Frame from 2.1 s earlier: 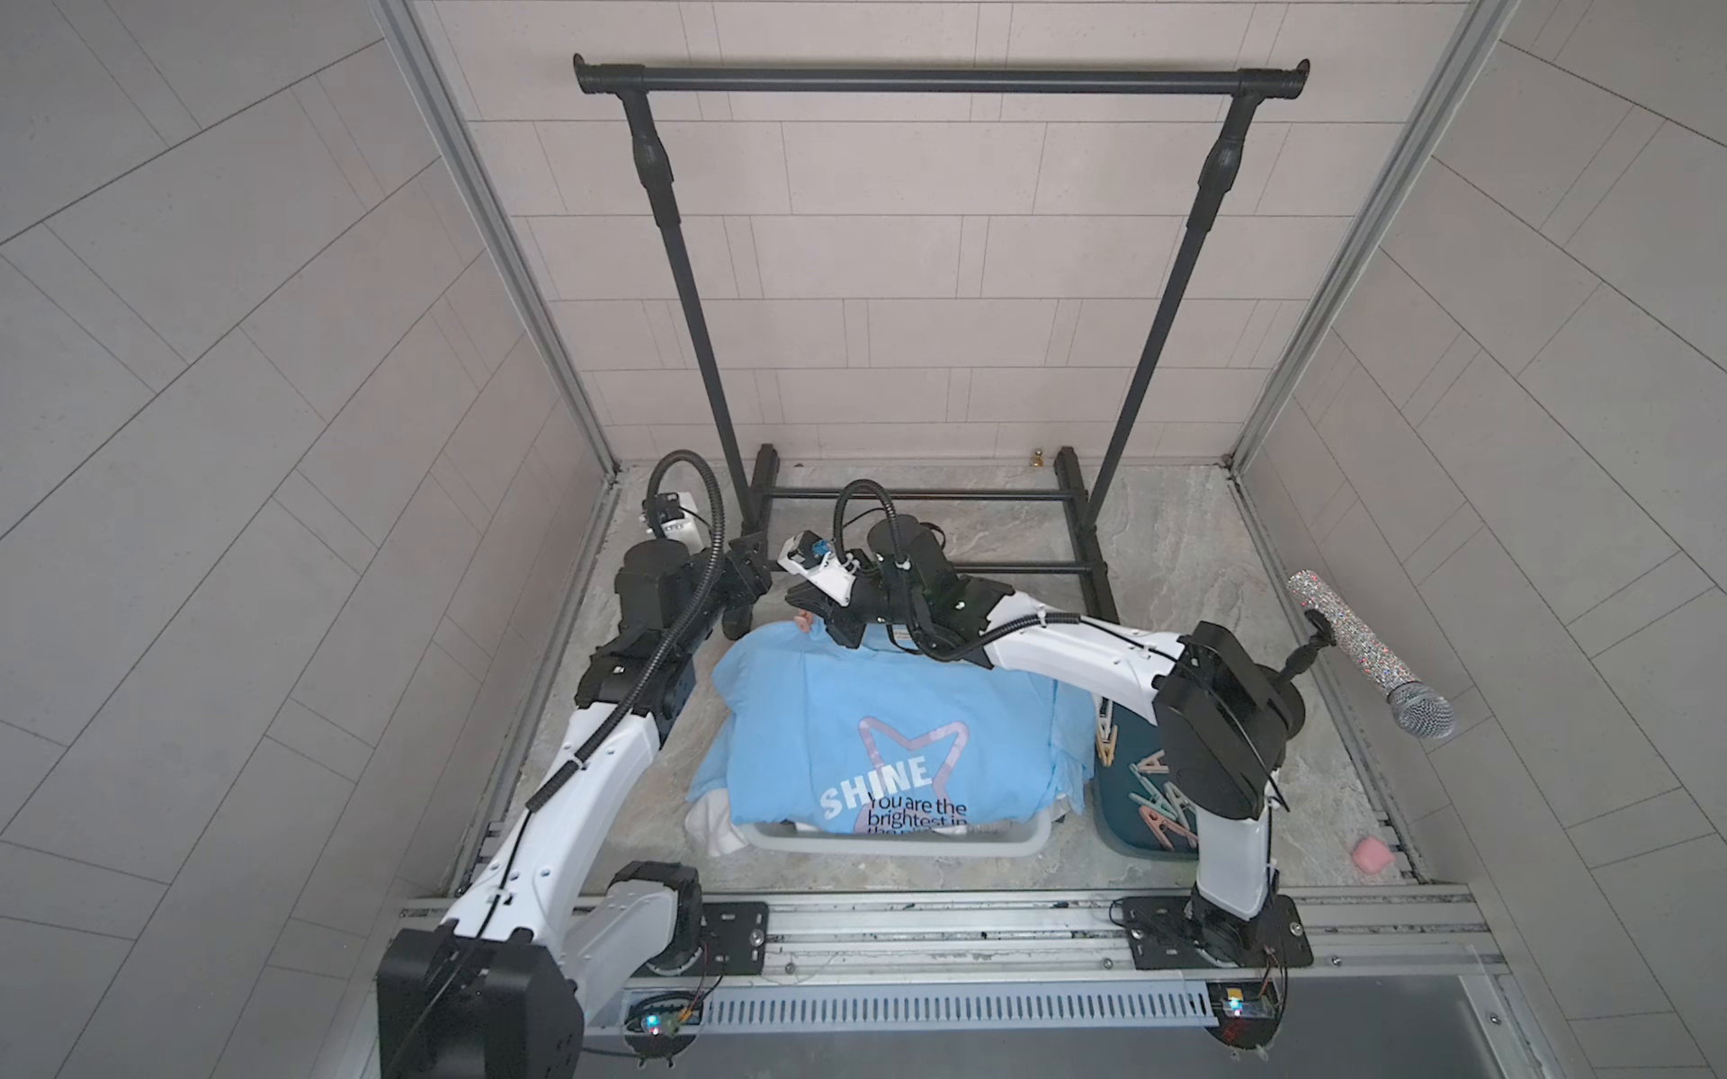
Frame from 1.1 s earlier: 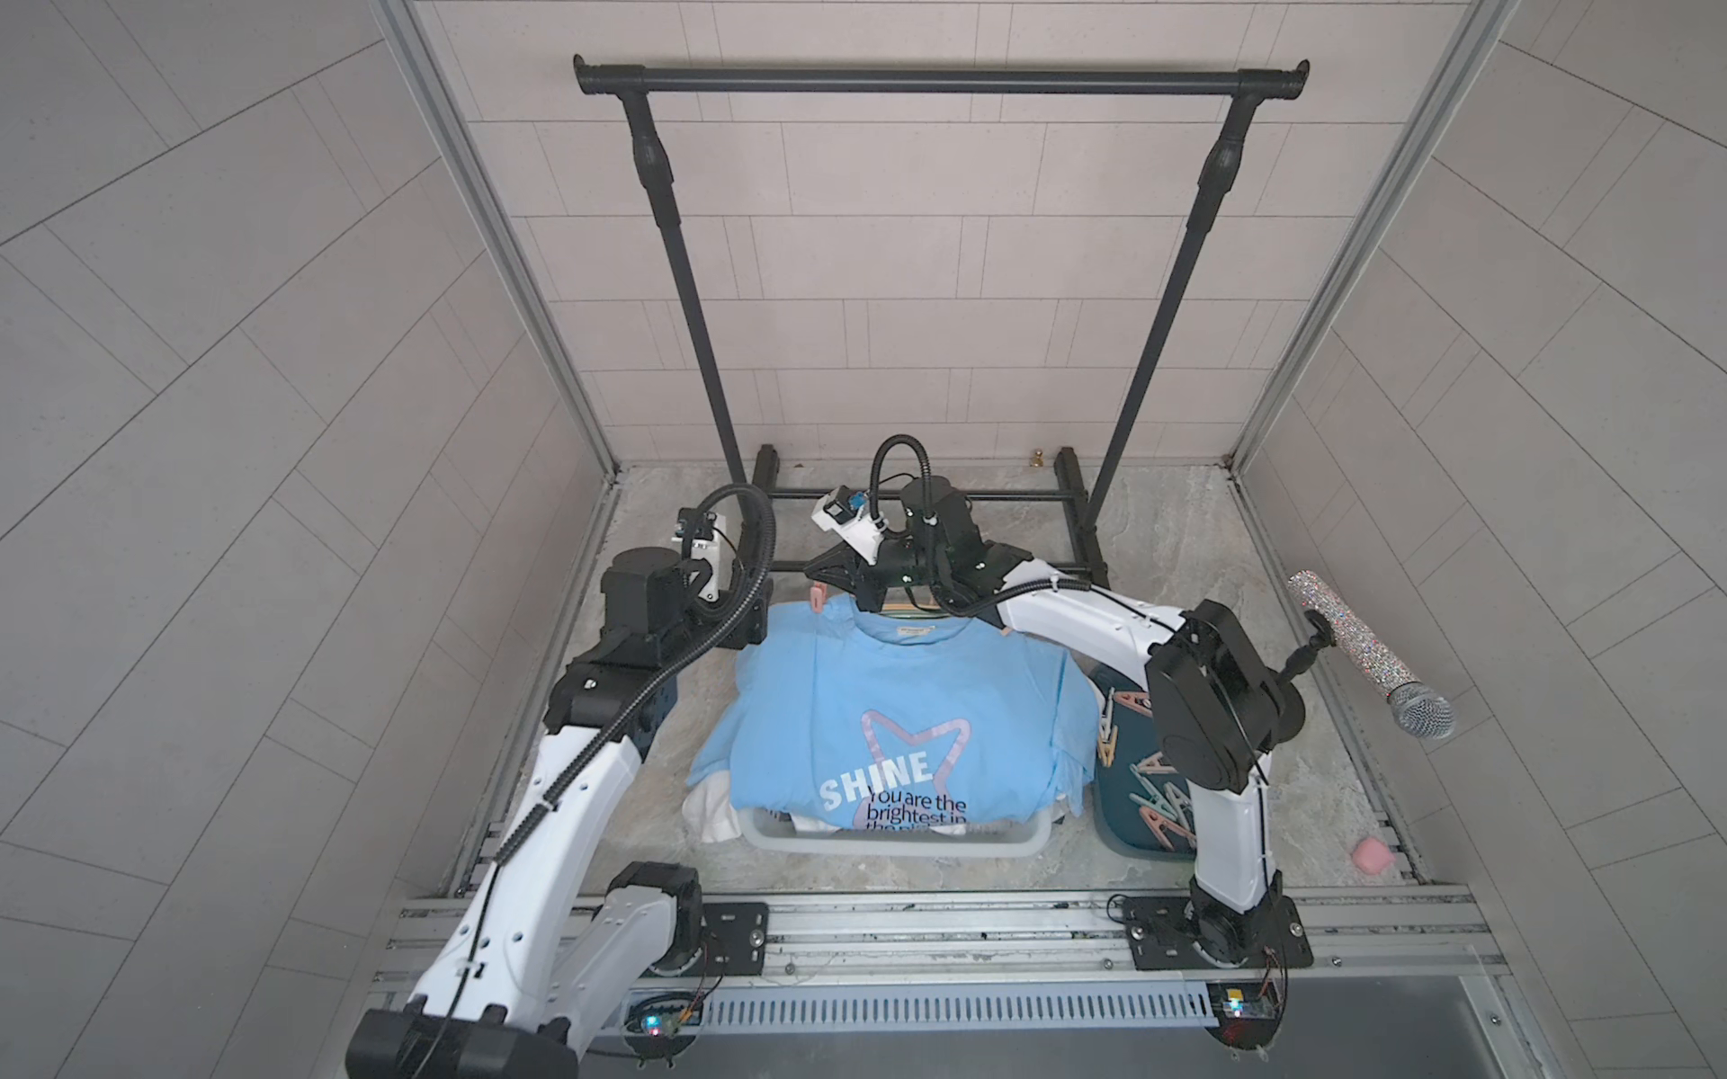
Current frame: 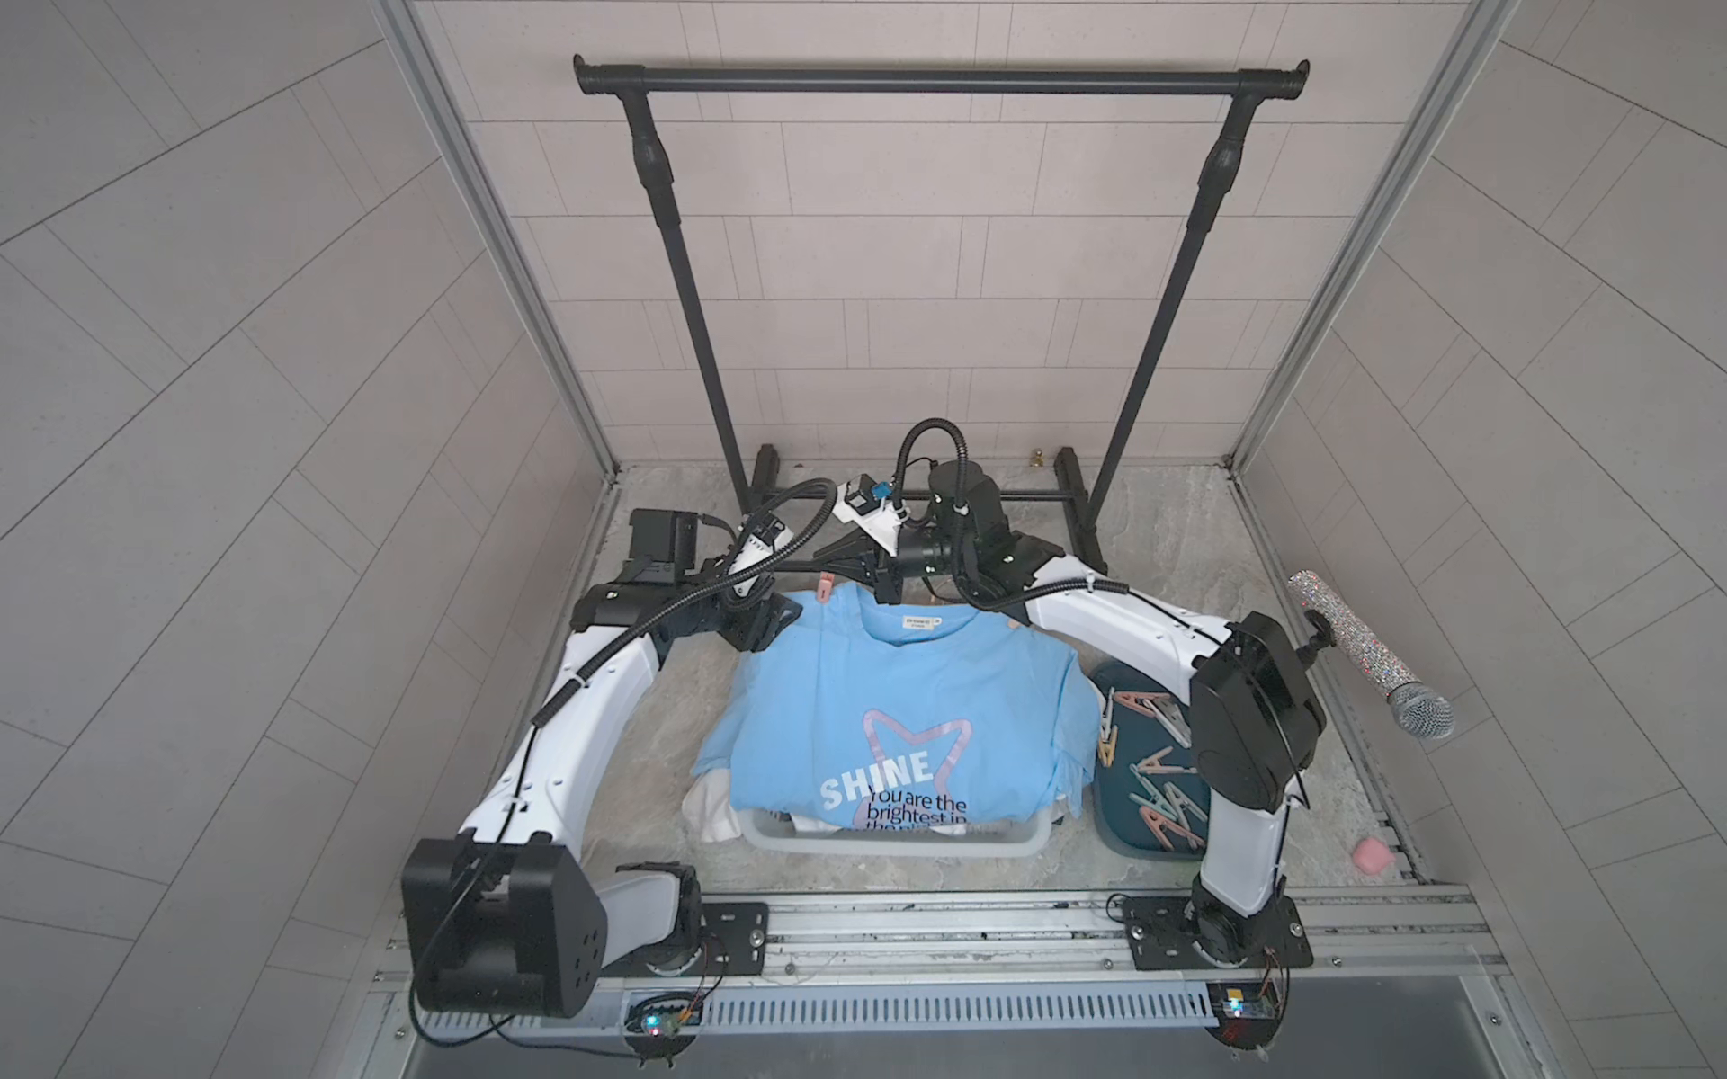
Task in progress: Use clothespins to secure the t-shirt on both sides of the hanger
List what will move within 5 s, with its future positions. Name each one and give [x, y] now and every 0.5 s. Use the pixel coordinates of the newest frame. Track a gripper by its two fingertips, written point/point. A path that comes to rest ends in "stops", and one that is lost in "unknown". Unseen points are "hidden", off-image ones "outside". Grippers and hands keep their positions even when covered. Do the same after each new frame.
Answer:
light blue t-shirt: [904, 709] [904, 709] [904, 712] [904, 710] [904, 709] [906, 709] [907, 709] [907, 708] [908, 702] [914, 679] [920, 655]
pink wire hanger: [917, 604] [917, 604] [917, 604] [920, 602] [920, 602] [920, 602] [920, 601] [920, 598] [921, 588] [925, 548] [928, 507]
white t-shirt with black print: [880, 750] [880, 750] [880, 750] [880, 750] [880, 750] [880, 750] [880, 749] [880, 747] [881, 741] [890, 725] [899, 709]
white laundry basket: [893, 758] [893, 758] [893, 758] [893, 758] [893, 758] [893, 758] [893, 758] [893, 758] [895, 755] [906, 739] [917, 723]
right gripper: [812, 556]/[818, 569] [812, 563]/[818, 577] [825, 551]/[823, 587] [851, 523]/[848, 588] [844, 554]/[839, 619] [835, 558]/[832, 609] [829, 561]/[826, 603] [830, 563]/[827, 613] [861, 552]/[852, 608] [1009, 495]/[970, 545] [1158, 437]/[1087, 483]

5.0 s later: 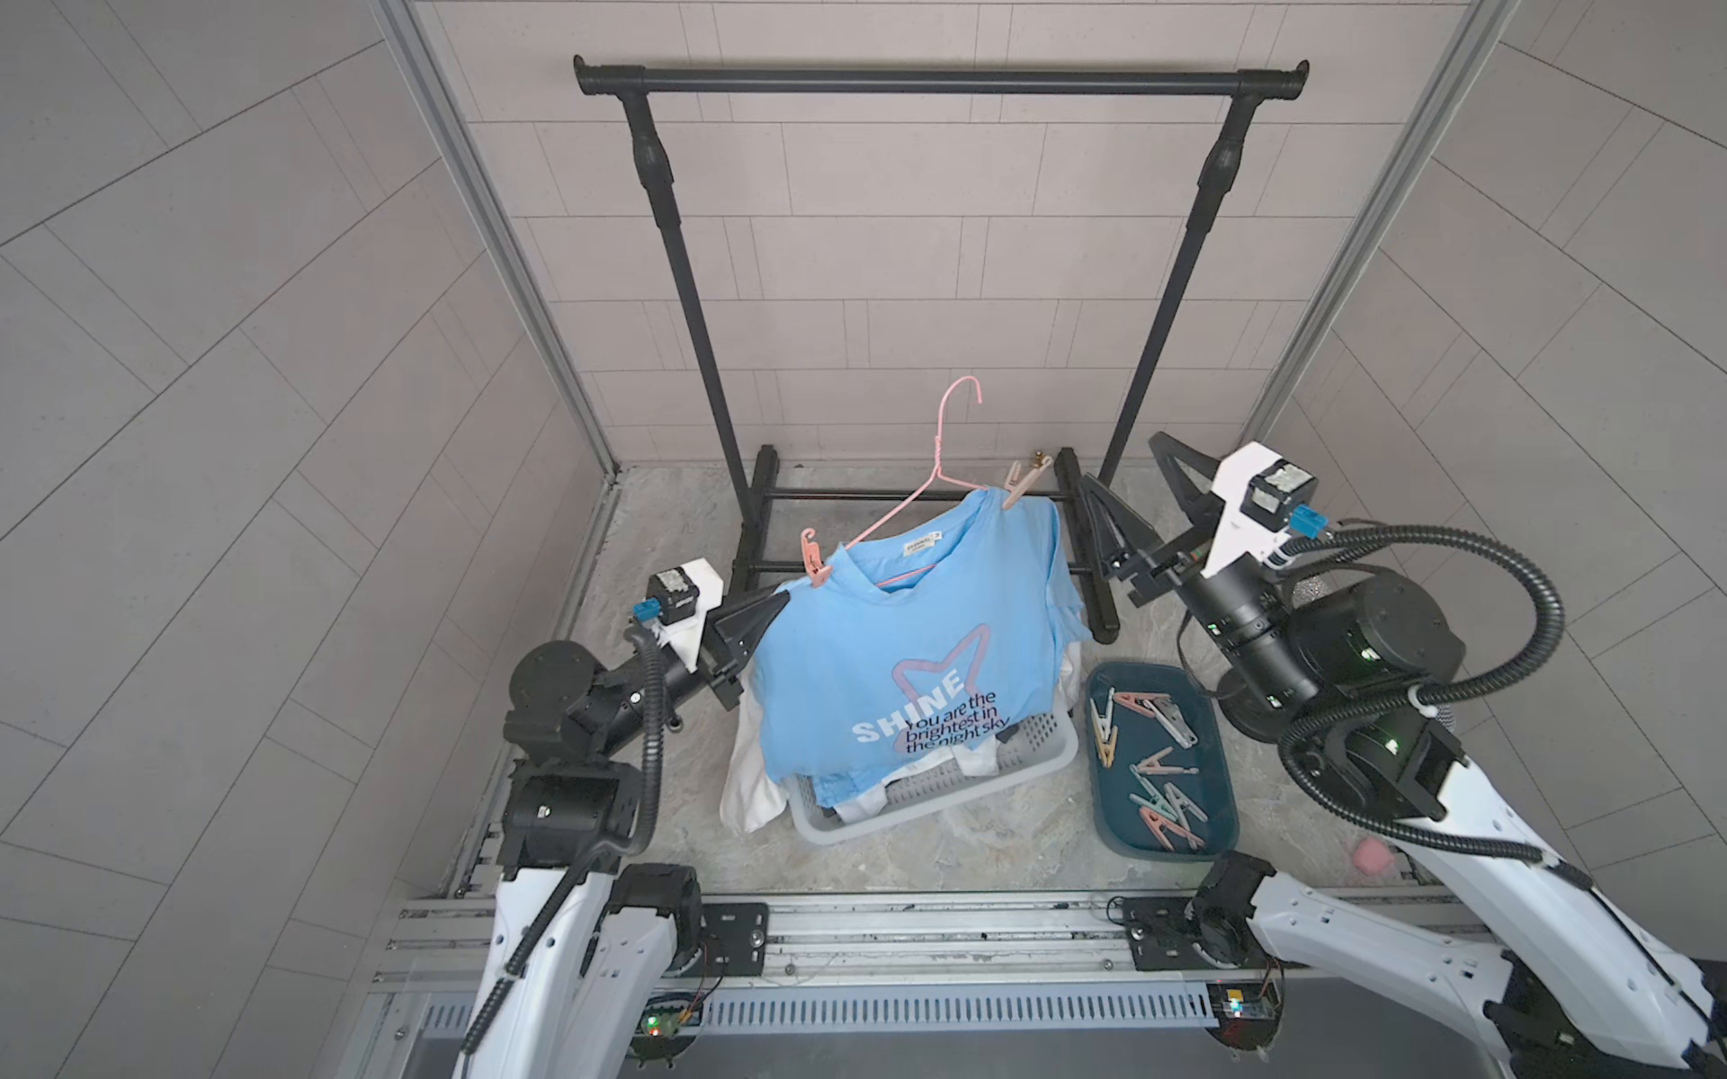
light blue t-shirt: [920, 655] [929, 655] [935, 649] [941, 637] [924, 616] [903, 593] [876, 548] [869, 530] [903, 512] [1007, 496] [1044, 473]
pink wire hanger: [928, 507] [953, 518] [962, 514] [972, 500] [951, 449] [923, 390] [889, 311] [890, 287] [946, 299] [1047, 318] [1081, 323]
pink clothespin: [812, 556] [817, 580] [811, 583] [801, 572] [760, 531] [711, 484] [665, 420] [683, 366] [755, 360] [921, 387] [1011, 398]
beige clothespin: [1025, 480] [1073, 498] [1093, 495] [1113, 485] [1116, 428] [1115, 359] [1092, 287] [1077, 273] [1121, 298] [1166, 316] [1155, 301]
left gripper: [785, 602]/[788, 593] [785, 629]/[788, 618] [777, 632]/[779, 621] [762, 623]/[764, 612] [722, 588]/[721, 577] [676, 548]/[671, 537] [636, 493]/[627, 480] [652, 432]/[639, 418] [721, 415]/[709, 402] [884, 430]/[877, 418] [977, 433]/[969, 422]
right gripper: [1158, 437]/[1087, 483] [1191, 489]/[1114, 514] [1248, 506]/[1165, 523] [1275, 509]/[1187, 523] [1225, 534]/[1143, 564] [1158, 563]/[1083, 616] [1051, 644]/[984, 697] [972, 649]/[922, 687] [1002, 572]/[971, 581] [1078, 474]/[1063, 482] [1102, 412]/[1094, 423]

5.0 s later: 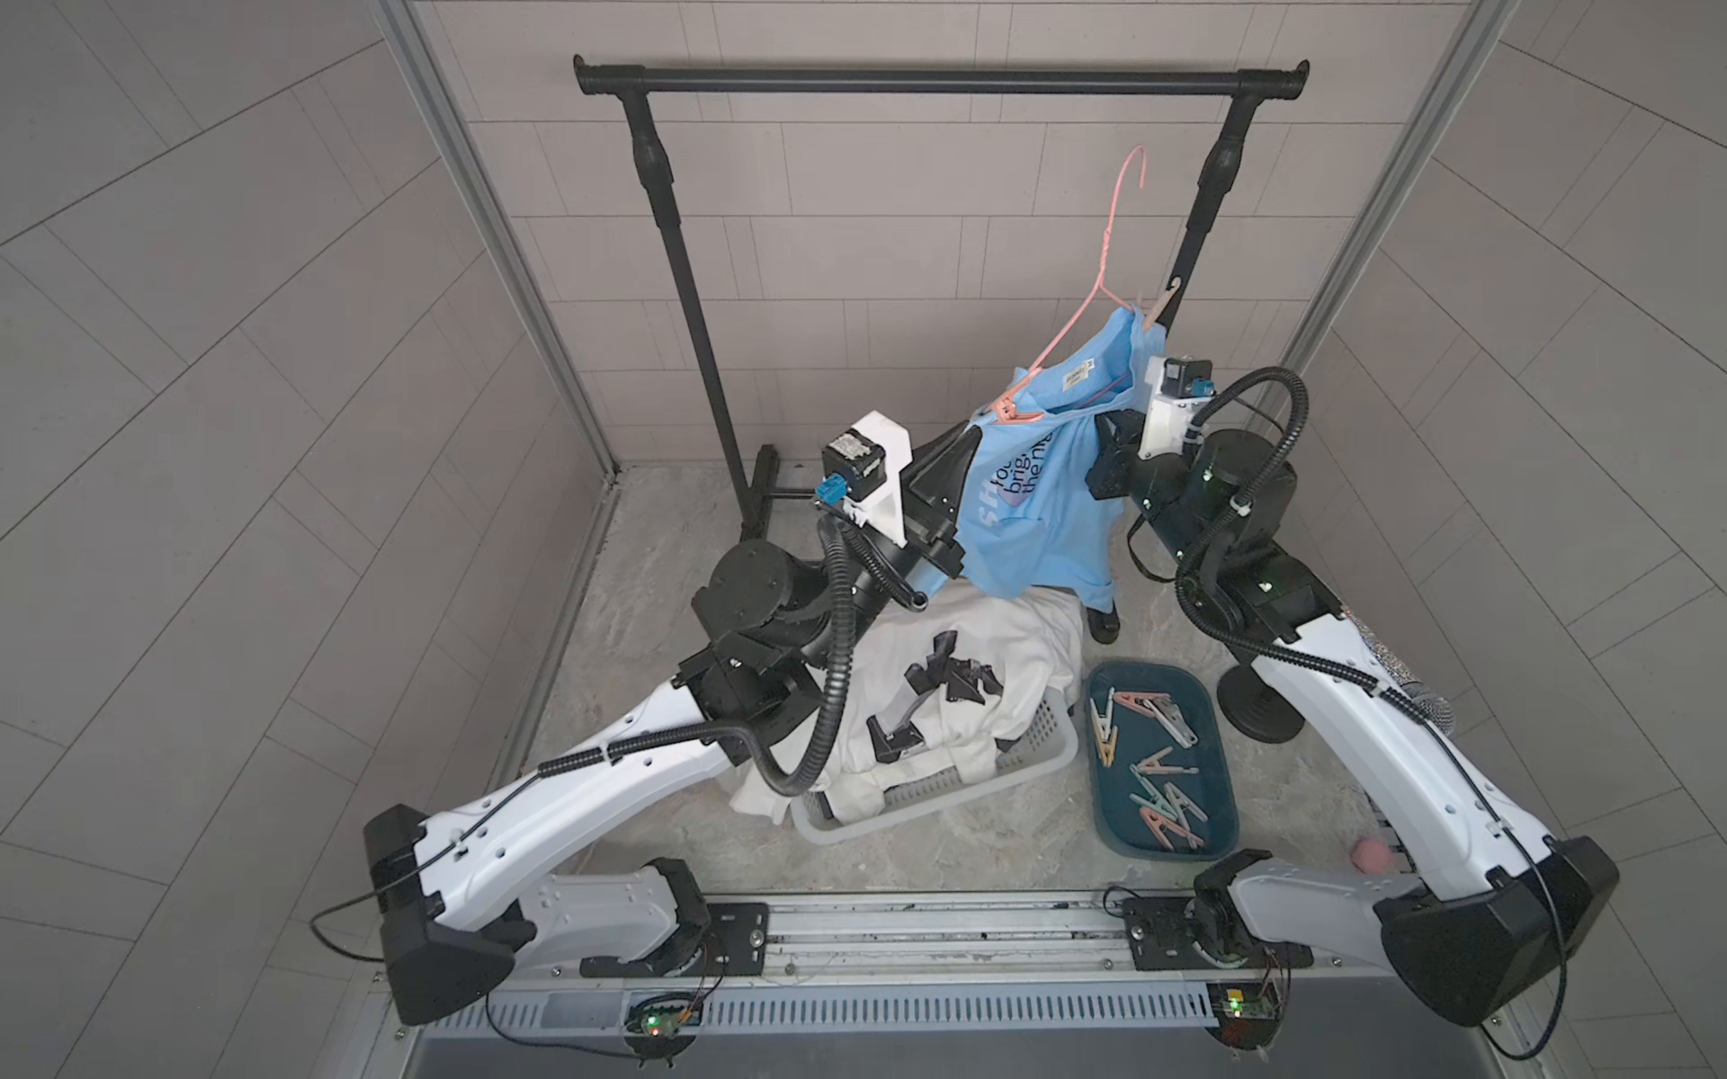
light blue t-shirt: [1047, 472] [998, 480] [1078, 426] [1084, 381] [1105, 388] [1091, 383] [1090, 404] [1100, 418] [1078, 405] [1063, 395] [1061, 403]
pink wire hanger: [1085, 324] [1023, 310] [1079, 298] [1095, 226] [1126, 241] [1130, 208] [1124, 226] [1130, 232] [1119, 228] stops
pink clothespin: [1015, 399] [966, 375] [1058, 356] [1081, 298] [1120, 299] [1133, 262] [1138, 263] [1133, 296] [1069, 298] [1031, 287] [1048, 295]
beige clothespin: [1160, 302] [1082, 291] hidden hidden hidden hidden hidden hidden [1179, 189] hidden [1181, 189]
left gripper: [980, 434]/[971, 424] [936, 413]/[928, 405] [1031, 387]/[1023, 379] [1051, 333]/[1043, 327] [1095, 332]/[1087, 326] [1108, 294]/[1100, 289] [1122, 300]/[1105, 294] [1143, 342]/[1093, 332] [1098, 386]/[1014, 381] [951, 465]/[865, 463] [816, 593]/[770, 583]
right gripper: [1104, 413]/[1096, 424] [1077, 405]/[1069, 415] [1114, 356]/[1106, 367] [1112, 333]/[1104, 344] [1114, 337]/[1106, 348] [1114, 335]/[1106, 345] [1117, 366]/[1104, 387] [1123, 415]/[1108, 451] [1119, 476]/[1113, 523] [1085, 595]/[1051, 606] [1053, 681]/[1022, 698]

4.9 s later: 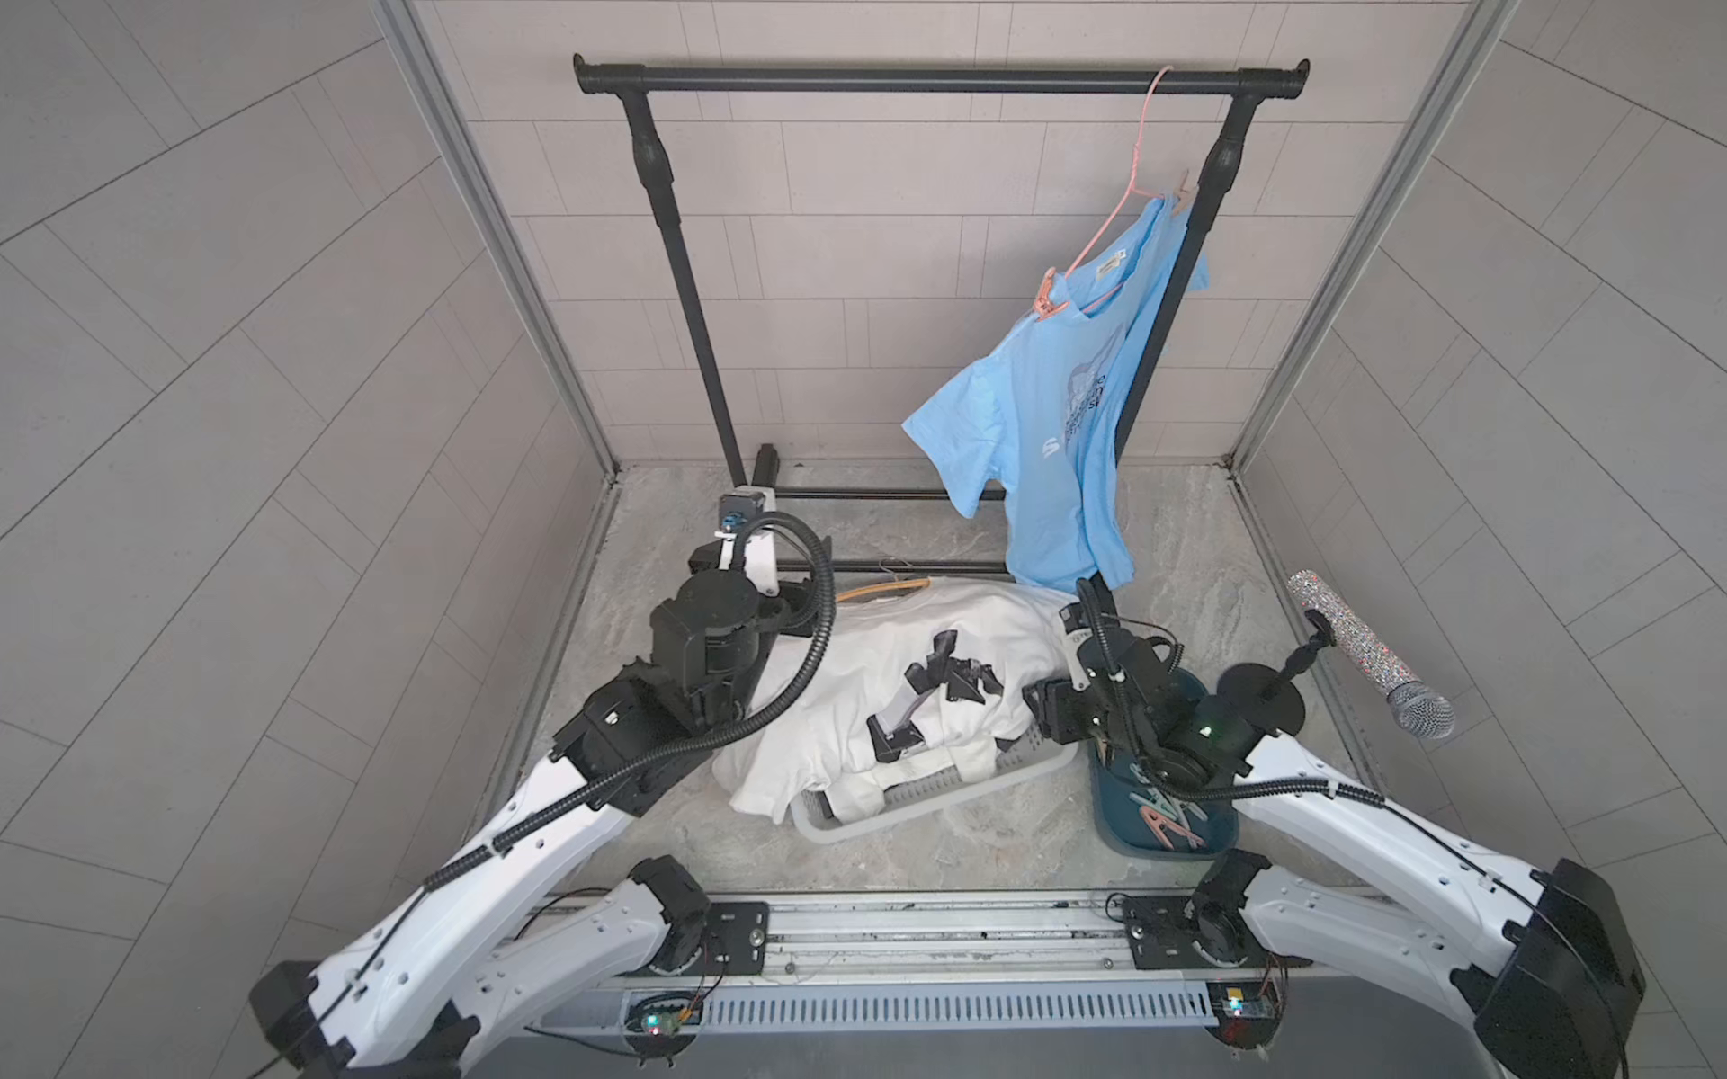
wooden hanger: [885, 591] [893, 595] [898, 599] [899, 602] [899, 602] [899, 602] [899, 602] [901, 580] [899, 561] stops
left gripper: [818, 591]/[769, 580] [808, 608]/[775, 601] [806, 628]/[784, 623] [812, 640]/[793, 634] [817, 642]/[798, 637] [818, 642]/[799, 637] [818, 642]/[799, 637] [812, 637]/[793, 631] [804, 631]/[783, 623] [812, 613]/[802, 587] [826, 599]/[826, 559]
right gripper: [1055, 674]/[1023, 691] [1044, 723]/[1017, 743] [1044, 750]/[1021, 768] [1073, 692]/[1050, 700] [1079, 632]/[1053, 645] [1065, 614]/[1043, 630] [1050, 612]/[1039, 620] [1052, 604]/[1044, 612] [1058, 588]/[1050, 593] [1056, 579]/[1048, 584] [1055, 571]/[1047, 576]

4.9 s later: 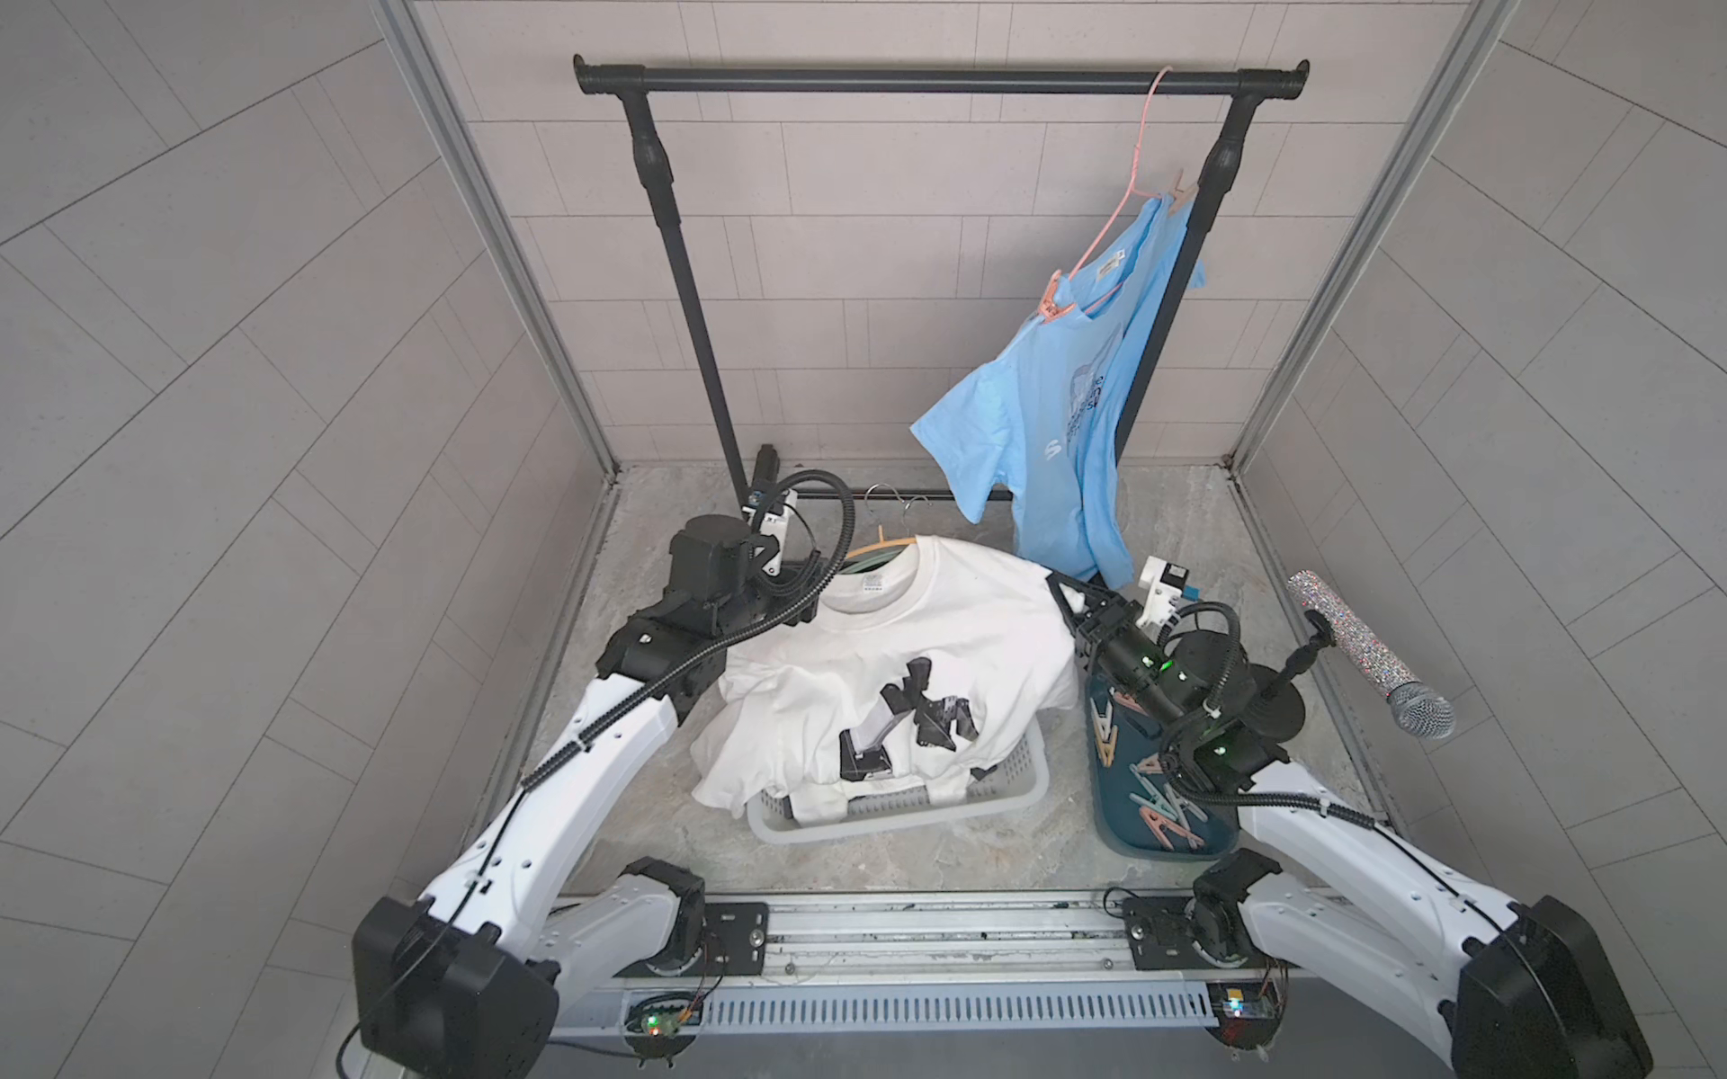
white t-shirt with black print: [893, 677] [893, 677] [893, 677] [894, 677] [897, 678] [899, 682] [898, 694] [897, 721] [900, 739] stops
wooden hanger: [896, 553] [896, 550] [896, 550] [896, 550] [896, 552] [890, 557] [874, 581] [875, 627] [894, 651] stops
left gripper: [818, 599]/[818, 558] [858, 599]/[861, 564] [875, 585]/[874, 550] [883, 576]/[879, 544] [885, 573]/[877, 544] [879, 577]/[872, 552] [862, 605]/[858, 583] [863, 655]/[861, 633] [886, 681]/[882, 659] stops
right gripper: [1055, 572]/[1047, 577] [1055, 566]/[1047, 572] [1055, 566]/[1047, 572] [1056, 566]/[1048, 573] [1060, 565]/[1052, 573] [1066, 564]/[1058, 570] [1062, 585]/[1053, 591] [1059, 628]/[1051, 636] [1080, 671]/[1071, 685] [1148, 698]/[1137, 725] [1168, 727]/[1158, 752]

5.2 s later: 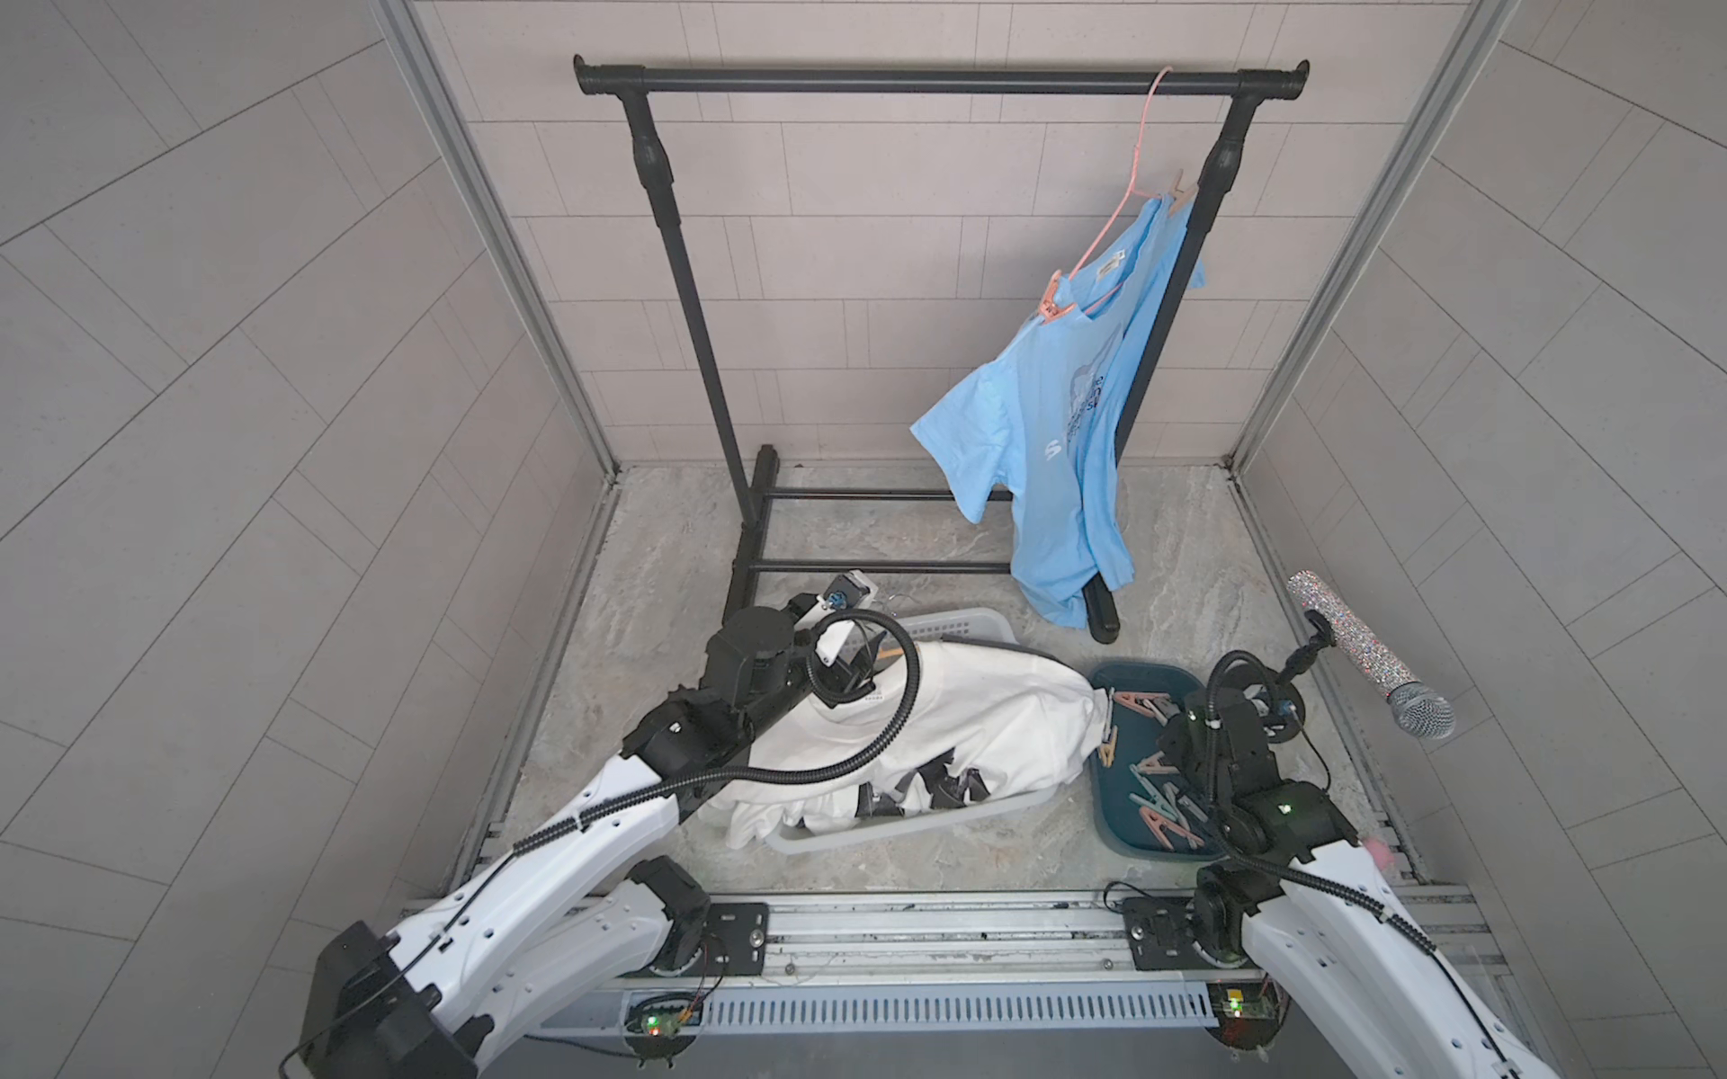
grey clothespin: [1163, 766] [1161, 762] [1158, 756] [1147, 669] [1045, 654] [966, 668] [941, 677] [937, 671] [923, 646] [902, 643] [896, 643]
left gripper: [880, 680]/[874, 647] [884, 671]/[874, 636] [885, 671]/[874, 636] [924, 661]/[894, 624] [940, 684]/[903, 644] [940, 704]/[917, 659] [932, 707]/[917, 666] [916, 703]/[915, 667] [901, 682]/[907, 648] stops
right gripper: [1177, 739]/[1166, 763] [1179, 746]/[1170, 763] [1175, 734]/[1167, 750] [1165, 662]/[1157, 674] [1064, 653]/[1058, 664] [981, 664]/[977, 675] [954, 671]/[951, 682] [951, 667]/[948, 678] [933, 642]/[930, 653] [908, 634]/[905, 645] [903, 632]/[901, 645]

